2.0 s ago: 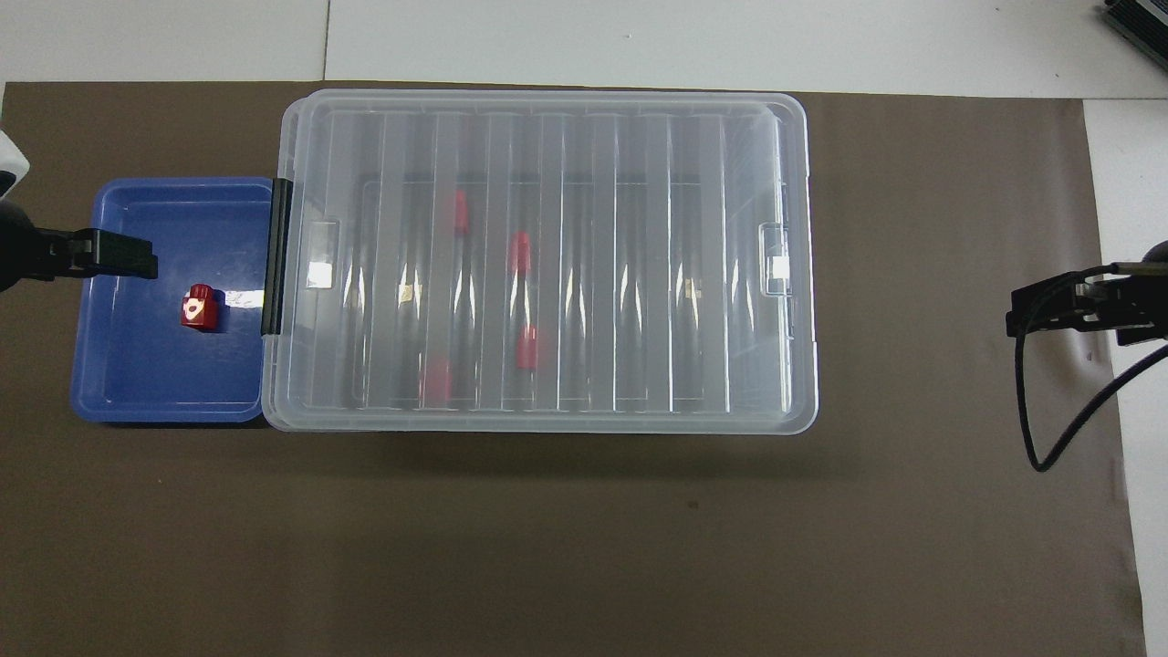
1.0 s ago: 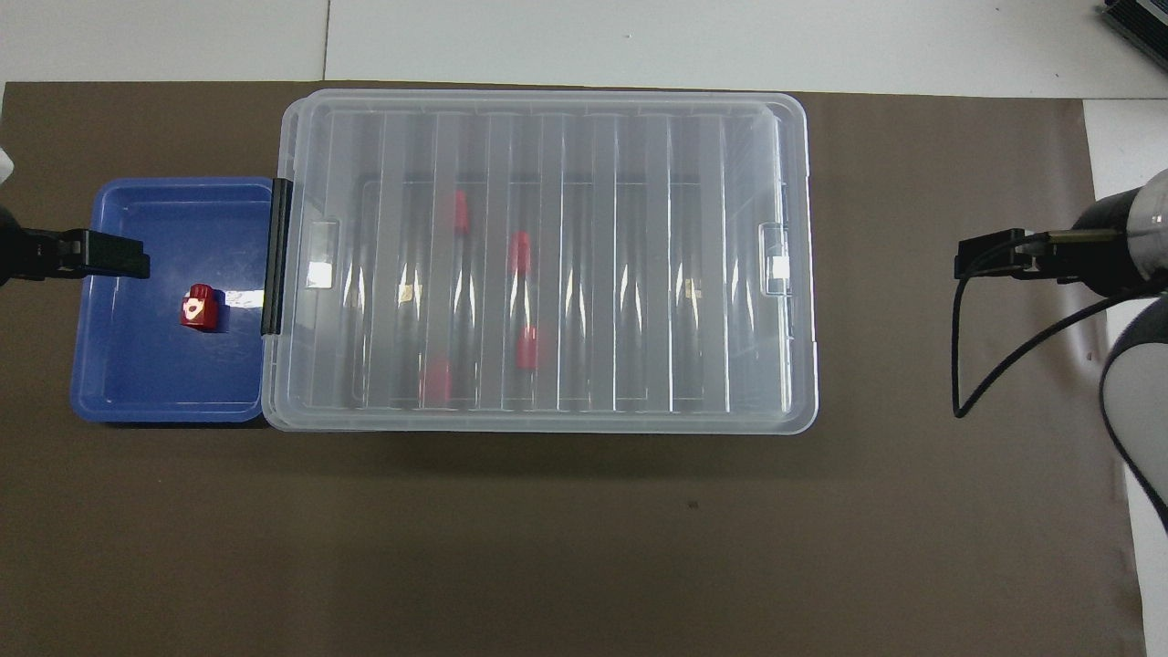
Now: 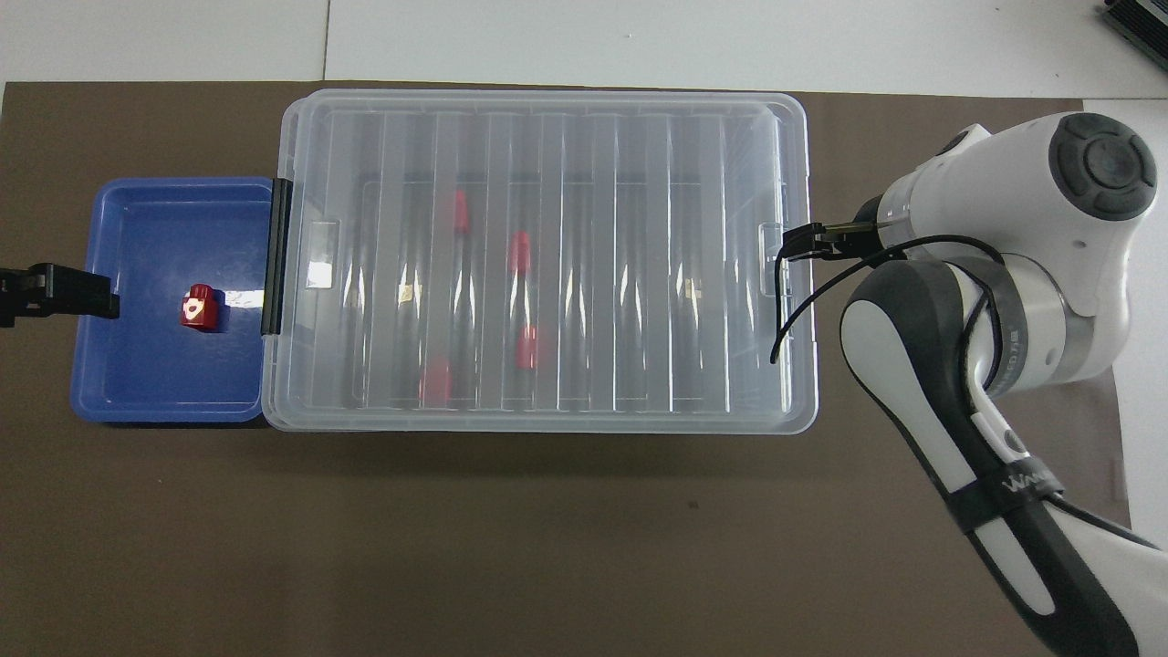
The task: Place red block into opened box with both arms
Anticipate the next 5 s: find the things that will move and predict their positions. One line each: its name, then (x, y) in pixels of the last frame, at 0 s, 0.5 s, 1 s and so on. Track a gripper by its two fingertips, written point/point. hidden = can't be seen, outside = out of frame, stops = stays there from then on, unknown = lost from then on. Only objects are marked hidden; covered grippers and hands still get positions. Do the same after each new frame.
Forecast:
red block: (201, 307) (201, 307) (201, 307) (201, 307) (201, 307) (201, 307) (200, 307) (194, 289) (182, 249) (238, 221) (347, 232)
clear ribbed plastic lid: (544, 261) (553, 261) (626, 259) (668, 261) (694, 263) (716, 263) (730, 263) (737, 263) stops
robot's left gripper: (108, 306)/(8, 315) (103, 271)/(9, 283) (150, 267)/(67, 278) (187, 273)/(112, 283) (204, 286)/(137, 295) (221, 297)/(156, 302) (217, 300)/(176, 303) (205, 294)/(181, 296) (142, 239)/(114, 244) (272, 194)/(247, 208) (360, 205)/(336, 218)
robot's right gripper: (864, 254)/(792, 254) (897, 251)/(824, 249) (946, 254)/(873, 248) (981, 260)/(904, 253) (1009, 263)/(930, 257) (1032, 268)/(952, 260) (1048, 271)/(967, 263) (1067, 276)/(984, 266) (1067, 277)/(984, 267) (1080, 273)/(994, 264) (1130, 269)/(1036, 254)

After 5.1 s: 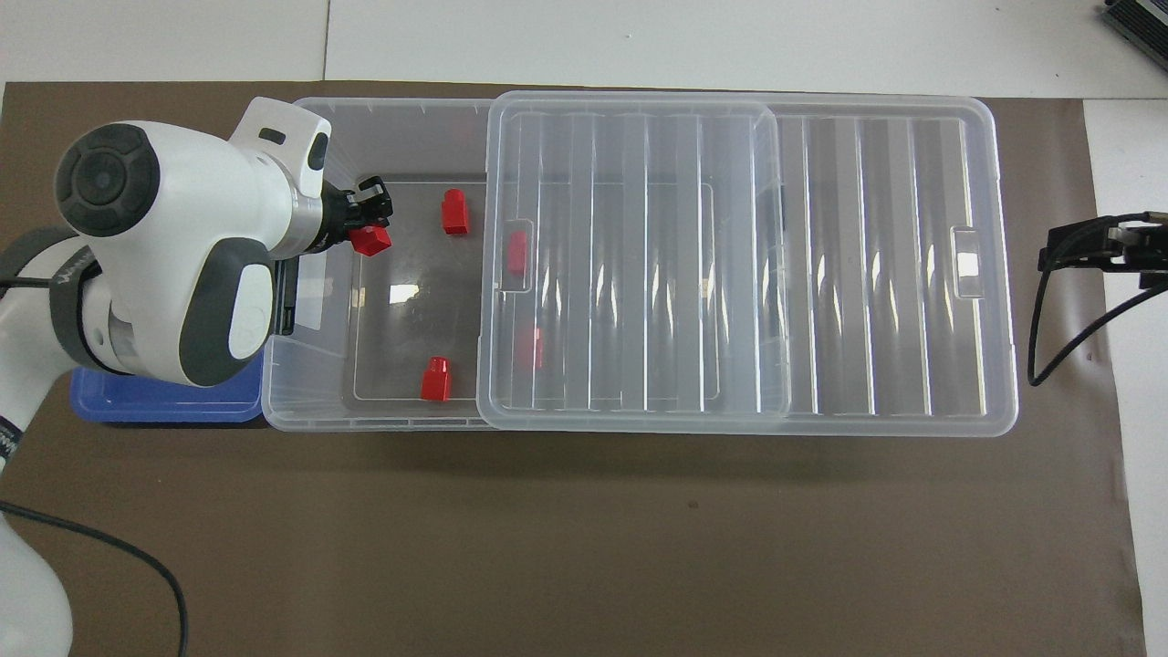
red block: (369, 237) (400, 272) (413, 277) stops
clear ribbed plastic lid: (745, 263) (745, 263) (745, 263) (745, 263) (744, 263) (741, 263) (741, 263) (740, 263) (719, 262) (650, 261) (606, 261)
robot's left gripper: (378, 215)/(355, 227) (406, 253)/(384, 260) (419, 260)/(396, 267) (420, 261)/(398, 267) (427, 251)/(367, 270) (389, 237)/(322, 268) (307, 245)/(229, 284) (133, 258)/(32, 290) (138, 246)/(38, 270) (132, 238)/(30, 254) (141, 235)/(39, 251)
robot's right gripper: (1140, 277)/(1045, 260) (1157, 320)/(1055, 304) (1151, 326)/(1050, 310) (1151, 327)/(1050, 311) (1127, 327)/(1058, 316) (1109, 304)/(1107, 304) (1100, 264)/(1099, 264) (1019, 250)/(1018, 250) (964, 241)/(963, 241) (905, 245)/(905, 245) (859, 251)/(859, 251)

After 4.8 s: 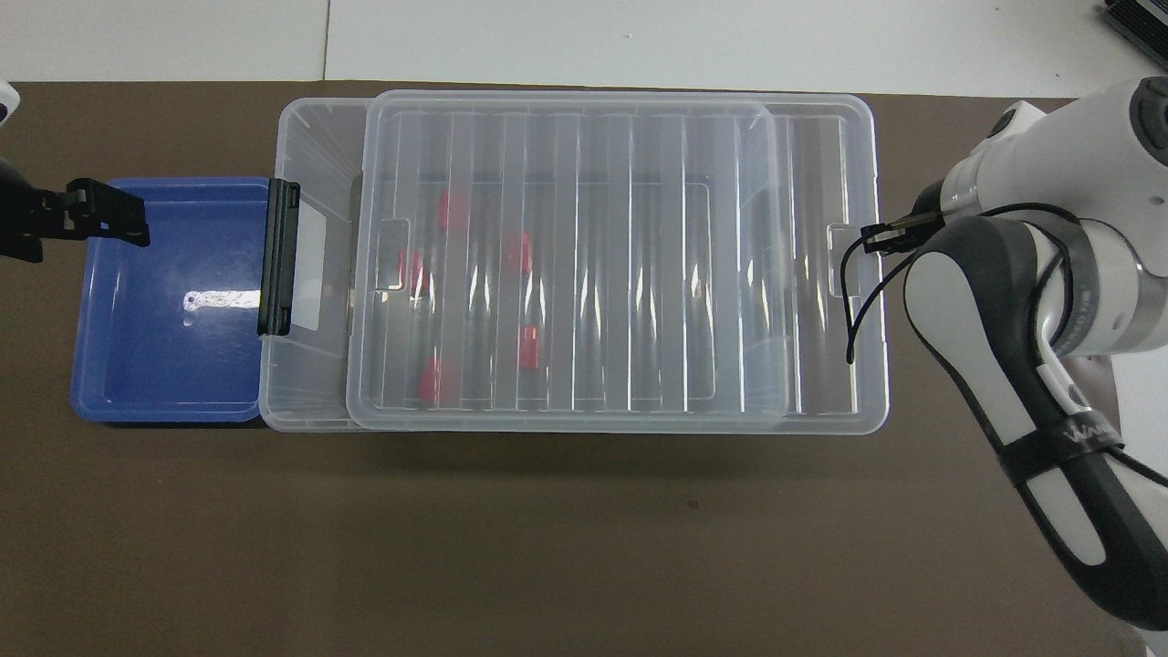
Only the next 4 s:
clear ribbed plastic lid: (619, 261) (585, 261) (560, 261) (554, 261) (547, 261) stops
robot's left gripper: (136, 233)/(35, 249) (148, 244)/(47, 259) (137, 245)/(35, 261) (137, 244)/(35, 260) (134, 244)/(34, 261) (122, 243)/(22, 263) (125, 243)/(26, 262) (115, 243)/(16, 264) (116, 242)/(17, 263)
robot's right gripper: (878, 248)/(878, 248) (841, 253)/(840, 253) (818, 256)/(817, 256) (812, 261)/(811, 261) (806, 265)/(806, 266) (883, 249)/(848, 252) (1050, 270)/(960, 266) (1165, 343)/(1060, 331) (1148, 339)/(1044, 329)

